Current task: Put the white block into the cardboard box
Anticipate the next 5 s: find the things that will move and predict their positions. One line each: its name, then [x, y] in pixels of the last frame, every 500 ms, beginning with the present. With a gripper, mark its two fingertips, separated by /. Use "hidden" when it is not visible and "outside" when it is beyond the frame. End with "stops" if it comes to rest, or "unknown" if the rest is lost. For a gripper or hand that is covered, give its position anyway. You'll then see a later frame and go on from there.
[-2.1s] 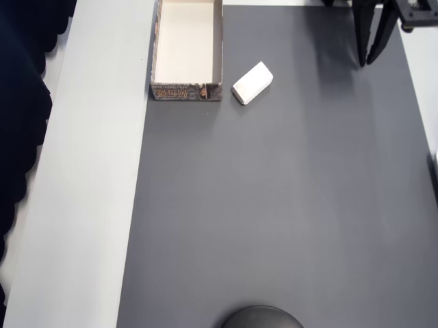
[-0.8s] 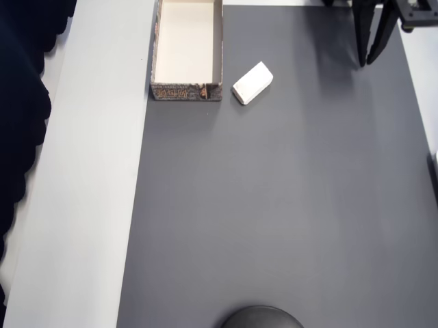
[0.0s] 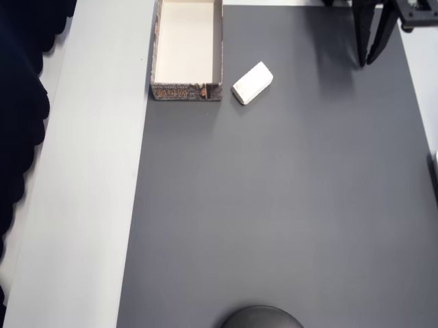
black robot gripper: [362, 66]/[368, 64] [345, 47]/[352, 46] [324, 31]/[331, 32] [297, 41]/[303, 43] [270, 51]/[276, 53] [249, 60]/[254, 62] [250, 61]/[255, 64] [250, 63]/[254, 67] [247, 62]/[256, 73] [244, 60]/[261, 83] [243, 61]/[265, 92]

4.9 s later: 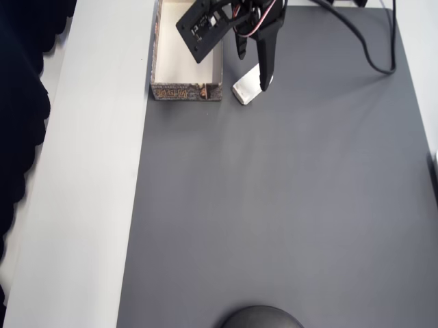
white block: [253, 83] [253, 83] [253, 83] [253, 83] [253, 83] [253, 83] [253, 83] [253, 83] [253, 83] [253, 80] [256, 73]
black robot gripper: [242, 59]/[264, 90] [244, 67]/[266, 98] [243, 72]/[264, 101] [241, 75]/[262, 101] [240, 76]/[261, 100] [241, 77]/[260, 100] [242, 78]/[258, 98] [243, 77]/[257, 95] [243, 77]/[257, 95] [244, 74]/[257, 91] [245, 66]/[259, 84]

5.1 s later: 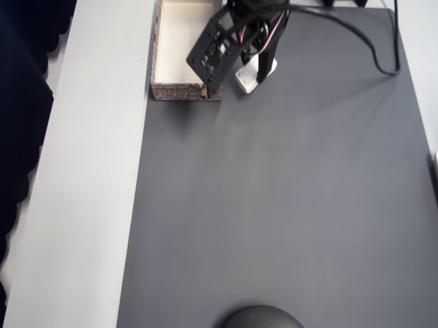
white block: [256, 71] [238, 45] [221, 20] [209, 9] [201, 9] [193, 8] [192, 24] hidden hidden hidden [188, 53]
black robot gripper: [246, 65]/[259, 83] [227, 40]/[241, 58] [209, 14]/[223, 33] [197, 5]/[213, 19] [189, 5]/[208, 14] [182, 6]/[203, 9] [182, 22]/[203, 23] [180, 38]/[201, 37] [178, 44]/[202, 43] [177, 47]/[204, 46] [175, 49]/[206, 49]

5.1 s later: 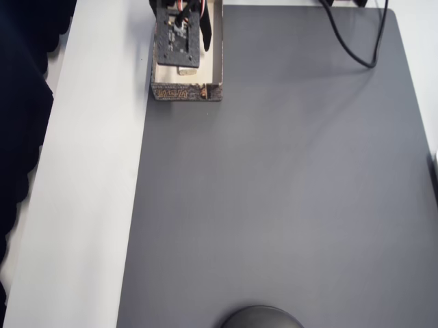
black robot gripper: [175, 50]/[207, 50] outside outside outside [383, 8]/[391, 6] [383, 17]/[391, 16] [372, 33]/[379, 32] [362, 49]/[368, 47] [359, 57]/[365, 55] [357, 64]/[364, 62] [354, 66]/[361, 64]

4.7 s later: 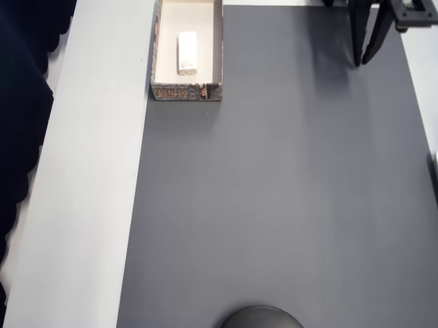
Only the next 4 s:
black robot gripper: [357, 66]/[364, 64] [352, 66]/[358, 64] stops

